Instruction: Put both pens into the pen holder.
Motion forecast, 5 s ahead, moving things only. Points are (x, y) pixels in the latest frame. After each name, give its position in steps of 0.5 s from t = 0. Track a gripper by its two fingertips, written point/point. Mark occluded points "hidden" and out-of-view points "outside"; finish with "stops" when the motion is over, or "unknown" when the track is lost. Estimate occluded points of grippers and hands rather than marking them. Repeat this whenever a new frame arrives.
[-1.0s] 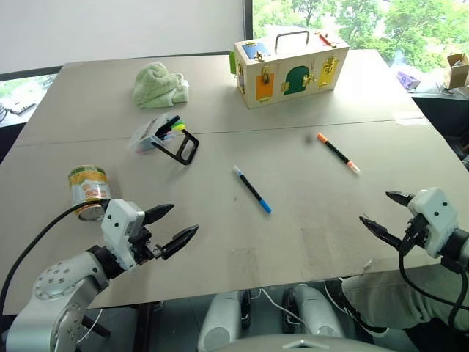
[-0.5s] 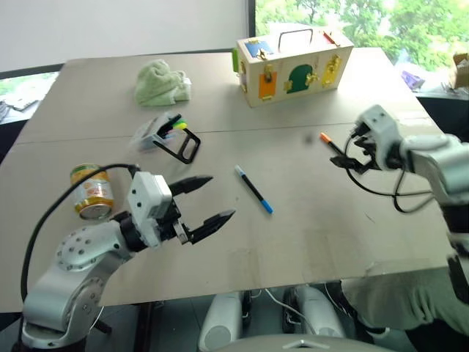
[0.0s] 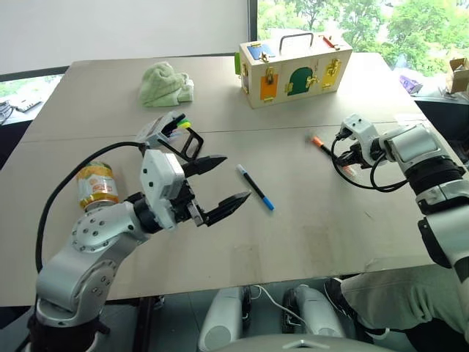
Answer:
black pen with orange cap: (334, 156) (267, 143) (217, 130) (167, 118) (162, 125) (158, 135) (158, 137) (161, 136) (160, 136) (163, 139) hidden
black pen with blue cap: (253, 190) (253, 190) (253, 190) (253, 190) (253, 190) (253, 190) (255, 189) (259, 188) (259, 188) (254, 190) (223, 73)
left gripper: (227, 157)/(251, 192) (260, 137)/(265, 139) (221, 119)/(228, 120) (182, 100)/(191, 102) (167, 115)/(175, 118) (159, 121)/(184, 121) (173, 132)/(220, 137) (214, 163)/(254, 160) (241, 183)/(270, 176) (250, 181)/(257, 180) (221, 64)/(229, 67)
right gripper: (341, 156)/(336, 161) (276, 152)/(273, 158) (285, 134)/(275, 156) (293, 117)/(276, 155) (294, 112)/(275, 154) (296, 115)/(276, 156) (312, 137)/(293, 176) (340, 160)/(323, 199) (360, 173)/(342, 212) (358, 165)/(339, 205) (350, 133)/(326, 172)

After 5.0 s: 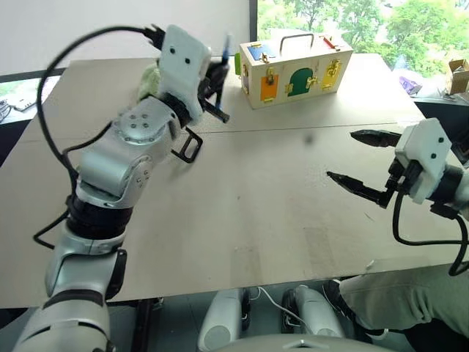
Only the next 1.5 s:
black pen with blue cap: (223, 73) (190, 100) (174, 116) (158, 133)
left gripper: (221, 64)/(229, 67) (201, 87)/(206, 92) (186, 103)/(191, 108) (158, 108)/(180, 122)
right gripper: (350, 133)/(326, 172) (331, 112)/(305, 156) (331, 117)/(306, 160) (330, 120)/(305, 162)

